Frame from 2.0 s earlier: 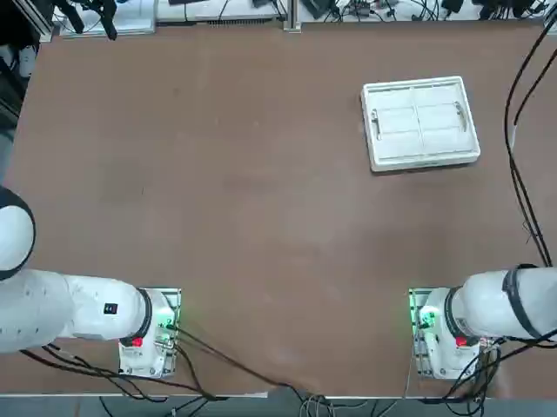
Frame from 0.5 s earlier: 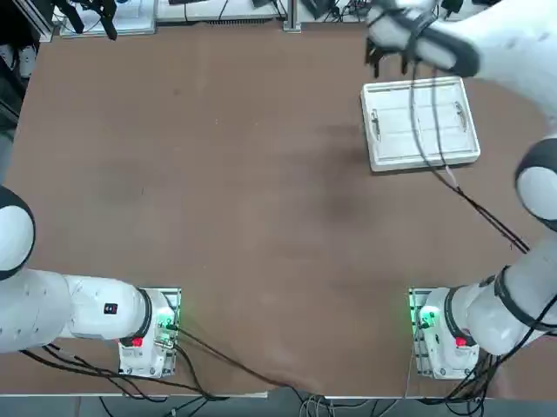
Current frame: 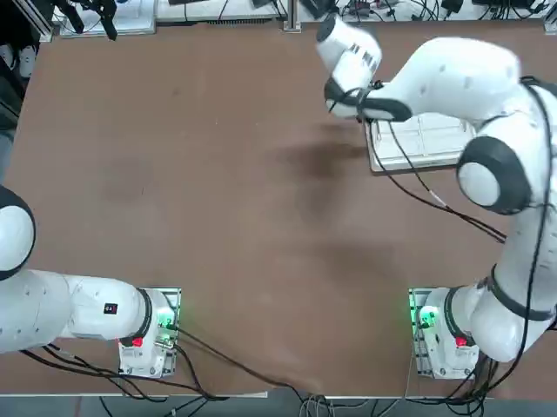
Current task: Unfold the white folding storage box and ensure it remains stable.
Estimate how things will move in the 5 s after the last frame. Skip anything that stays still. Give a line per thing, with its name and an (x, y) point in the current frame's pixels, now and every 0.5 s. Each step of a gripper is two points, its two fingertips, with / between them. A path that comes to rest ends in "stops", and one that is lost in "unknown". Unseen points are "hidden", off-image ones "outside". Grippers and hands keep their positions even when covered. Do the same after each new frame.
white folding storage box: (420, 123) (420, 123) (420, 123) (420, 123) (420, 123) (421, 123) (422, 122) (424, 118) (426, 116) (428, 113) (429, 111)
right gripper: (364, 113)/(387, 104) (363, 124)/(381, 117) (363, 127)/(378, 122) (365, 128)/(375, 125) (366, 128)/(372, 125) (367, 127)/(373, 124) (369, 123)/(375, 121) (372, 117)/(378, 114) (376, 111)/(381, 108) (378, 106)/(383, 104) (379, 103)/(384, 100)

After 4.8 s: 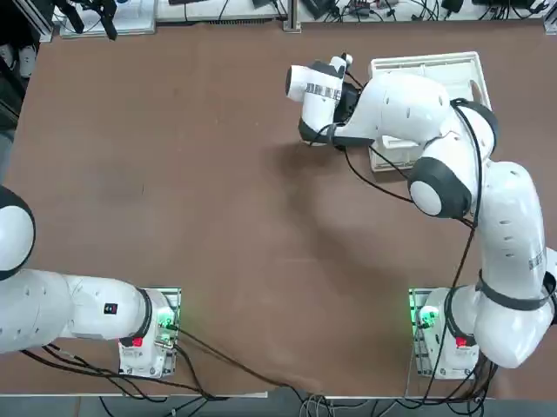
white folding storage box: (428, 111) (429, 110) (431, 108) (433, 105) (434, 102) stops
right gripper: (379, 104)/(383, 102) (380, 101)/(385, 98) (382, 96)/(386, 93) (383, 92)/(387, 90) (384, 89)/(388, 87) stops

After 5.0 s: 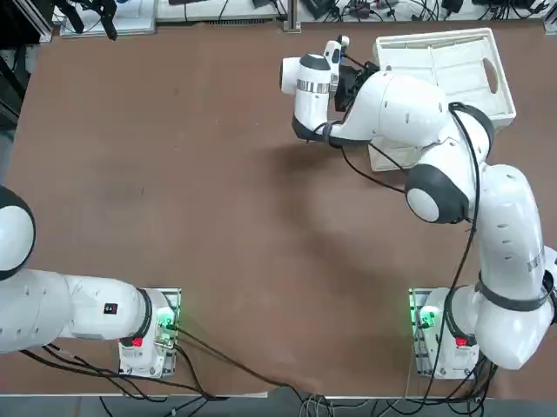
right gripper: (386, 88)/(390, 85) (386, 88)/(390, 84) (384, 92)/(391, 73) (384, 90)/(391, 66) (393, 69)/(401, 42) (407, 51)/(415, 26) (429, 53)/(434, 51) (416, 80)/(422, 80) (406, 96)/(411, 98) (399, 101)/(404, 104) (392, 106)/(396, 109)

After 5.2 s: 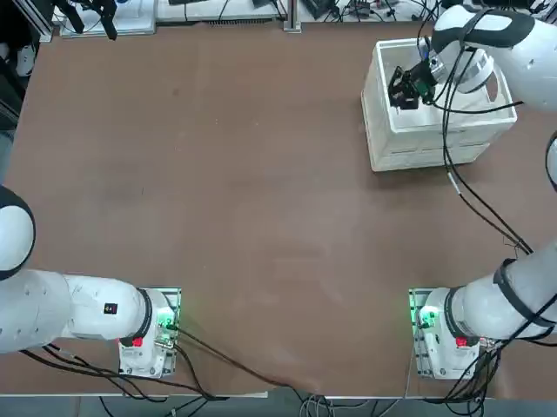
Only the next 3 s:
right gripper: (391, 103)/(395, 107) (411, 110)/(416, 114) (451, 121)/(456, 122) (467, 118)/(472, 119) (473, 103)/(479, 103) (479, 71)/(493, 71) (485, 36)/(514, 37)

